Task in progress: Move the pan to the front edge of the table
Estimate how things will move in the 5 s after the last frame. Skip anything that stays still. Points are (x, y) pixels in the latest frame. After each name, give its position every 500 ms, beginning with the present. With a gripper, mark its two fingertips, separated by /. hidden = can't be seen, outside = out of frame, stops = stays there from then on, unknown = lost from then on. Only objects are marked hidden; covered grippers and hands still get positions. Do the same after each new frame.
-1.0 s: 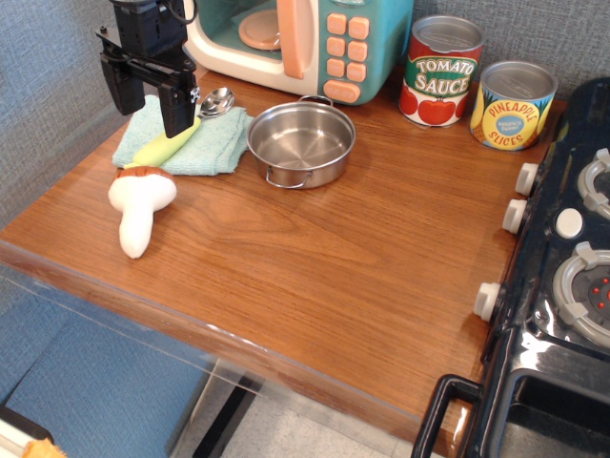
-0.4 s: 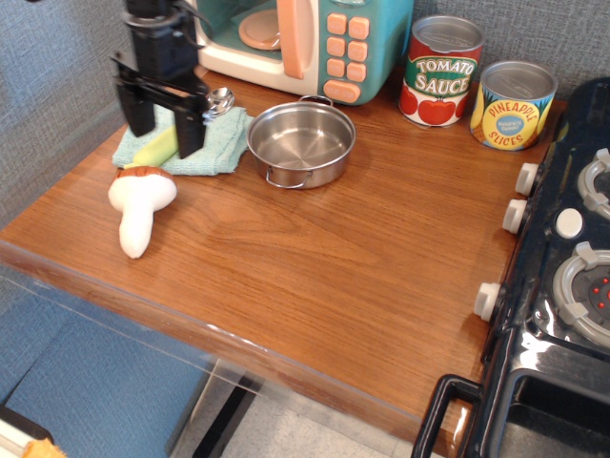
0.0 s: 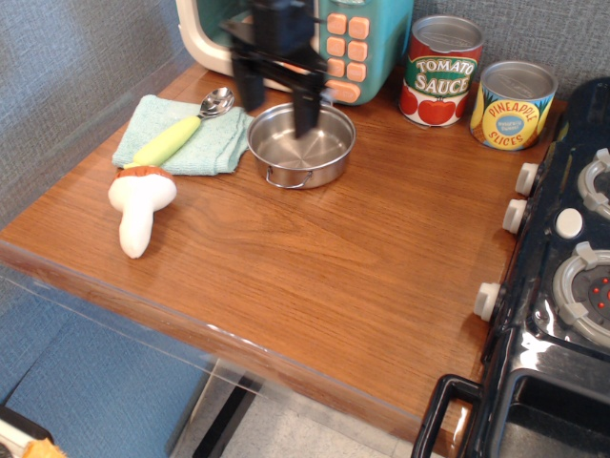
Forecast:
small steel pan: (301, 144) (301, 144) (301, 144) (301, 144) (301, 144) (300, 158) (309, 179) (310, 249) (310, 280) (307, 291) (307, 293)
black robot gripper: (252, 109)/(304, 135) (318, 132)/(370, 162) (322, 143)/(376, 173) (321, 166)/(361, 187) (327, 175)/(344, 186) (330, 189)/(343, 199) (343, 219)/(356, 229) (335, 299)/(347, 310) (330, 337)/(341, 349) (315, 306)/(347, 346) (300, 254)/(357, 303)

